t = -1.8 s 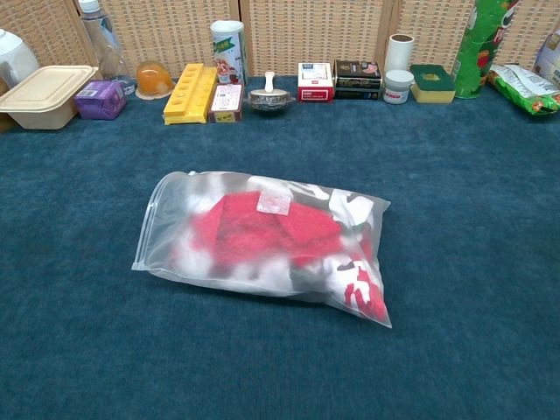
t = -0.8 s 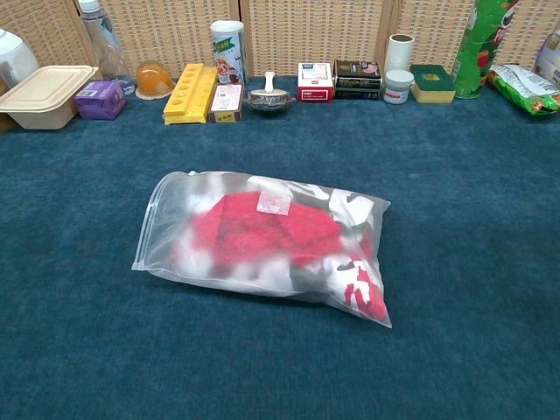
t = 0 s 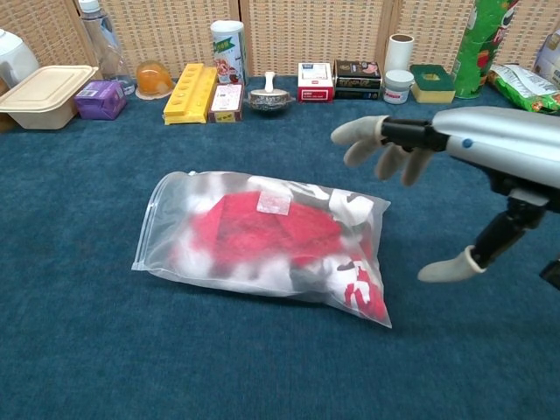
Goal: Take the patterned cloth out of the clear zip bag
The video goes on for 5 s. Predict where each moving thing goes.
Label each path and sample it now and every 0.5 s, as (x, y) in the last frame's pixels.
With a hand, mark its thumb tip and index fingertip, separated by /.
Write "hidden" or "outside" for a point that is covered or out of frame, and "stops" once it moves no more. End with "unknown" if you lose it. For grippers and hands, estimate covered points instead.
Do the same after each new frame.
clear zip bag: (265, 240) (265, 240) (264, 232) (271, 224) (272, 223) (279, 225) (286, 223) (291, 200) (287, 187) stops
red and white patterned cloth: (277, 238) (277, 238) (275, 231) (280, 222) (281, 220) (287, 222) (295, 220) (301, 200) (299, 189) stops
left robot hand: outside outside outside outside outside outside outside outside (31, 163)/(90, 99) (80, 168)/(137, 116) (135, 166)/(177, 117)
right robot hand: (420, 276)/(333, 137) (327, 297)/(247, 170) (318, 263)/(254, 157) (334, 221)/(266, 130) (326, 219)/(247, 142) (321, 224)/(253, 168) (318, 226)/(268, 187) (320, 213)/(284, 165) (321, 209)/(290, 150) (318, 209)/(290, 147) (322, 209)/(295, 146)

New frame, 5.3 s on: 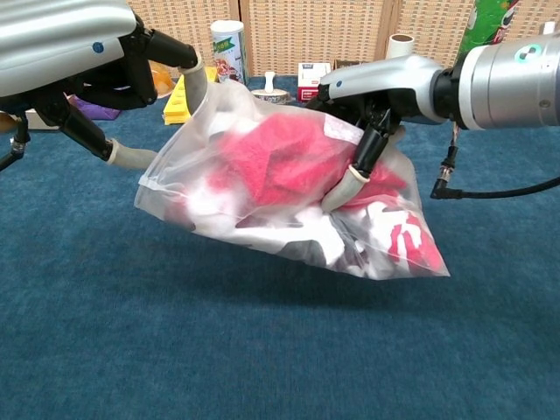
clear zip bag: (290, 184) (284, 169) (278, 155) (279, 146) (282, 138) (290, 126) (292, 142) (290, 183) (302, 205) (312, 202) (315, 196)
red and white patterned cloth: (301, 188) (296, 177) (291, 165) (293, 156) (297, 148) (307, 133) (305, 149) (298, 191) (310, 213) (320, 210) (322, 202)
left robot hand: (166, 163)/(198, 115) (162, 159)/(207, 101) (160, 162)/(208, 99) (164, 161)/(218, 97) (168, 159)/(230, 96) (179, 159)/(238, 103) (181, 171)/(232, 120) (187, 196)/(231, 152) (214, 224)/(248, 180) (225, 224)/(252, 184) (228, 207)/(256, 169)
right robot hand: (325, 209)/(299, 144) (321, 195)/(304, 133) (318, 182)/(306, 123) (318, 169)/(308, 113) (318, 156)/(307, 102) (323, 130)/(311, 86) (326, 143)/(314, 104) (324, 190)/(315, 149) (335, 212)/(320, 166) (361, 198)/(338, 122) (413, 164)/(380, 81)

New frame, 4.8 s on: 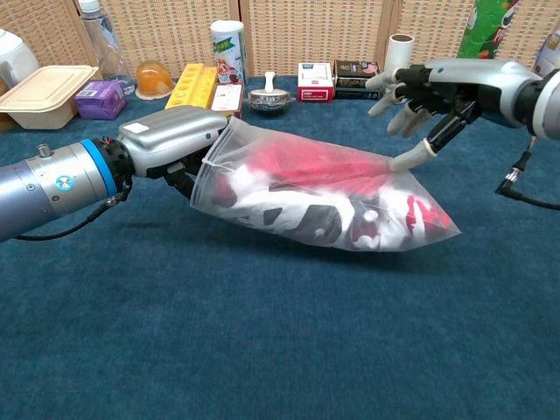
clear zip bag: (315, 190) (315, 206) (315, 211) (317, 212) (320, 211) (319, 212) (328, 214) (332, 214) (333, 214) (327, 212) (326, 213)
red and white patterned cloth: (323, 196) (321, 210) (321, 214) (322, 215) (324, 214) (322, 215) (331, 216) (336, 217) (337, 216) (332, 215) (330, 215)
left robot hand: (227, 210)/(254, 171) (230, 202)/(259, 166) (226, 208)/(253, 175) (227, 211)/(254, 177) (230, 210)/(258, 175) (229, 210)/(257, 176) (240, 208)/(267, 176) (245, 210)/(271, 178) stops
right robot hand: (391, 166)/(367, 85) (446, 162)/(400, 75) (503, 214)/(442, 153) (518, 238)/(456, 191) (507, 245)/(448, 205) (498, 264)/(438, 230) (482, 281)/(424, 248) (464, 280)/(405, 248) (444, 278)/(397, 252) (423, 270)/(406, 259) (425, 275)/(416, 266)

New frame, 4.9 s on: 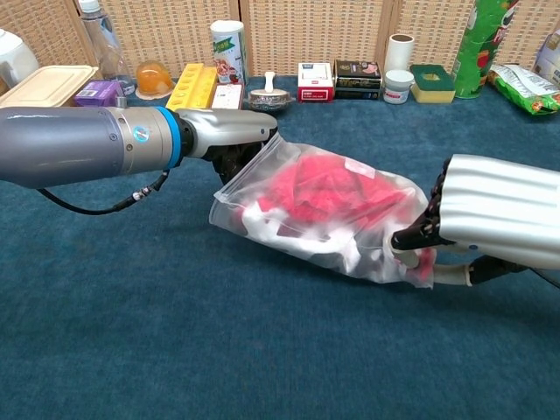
clear zip bag: (326, 213) (329, 210) (333, 209) (331, 210) (325, 213) (320, 209) (333, 203) (360, 204) (402, 199) (426, 197) (425, 204)
red and white patterned cloth: (331, 216) (328, 212) (322, 207) (315, 207) (313, 210) (310, 206) (305, 197) (282, 180) (231, 160) (192, 164) (183, 171)
left robot hand: (247, 213)/(273, 181) (237, 202)/(262, 170) (227, 194)/(250, 163) (220, 196)/(242, 164) (222, 202)/(245, 170) (221, 195)/(243, 163) (208, 178)/(227, 150) (183, 156)/(200, 130) (139, 130)/(157, 106) (114, 124)/(131, 99) (100, 109)/(132, 35)
right robot hand: (421, 274)/(412, 265) (440, 278)/(432, 270) (456, 279)/(449, 273) (457, 278)/(452, 274) (446, 279)/(440, 276) (437, 276)/(432, 272) (457, 270)/(452, 266) (491, 257)/(487, 253) (536, 237)/(532, 232) (558, 216)/(557, 211) (558, 199)/(530, 158)

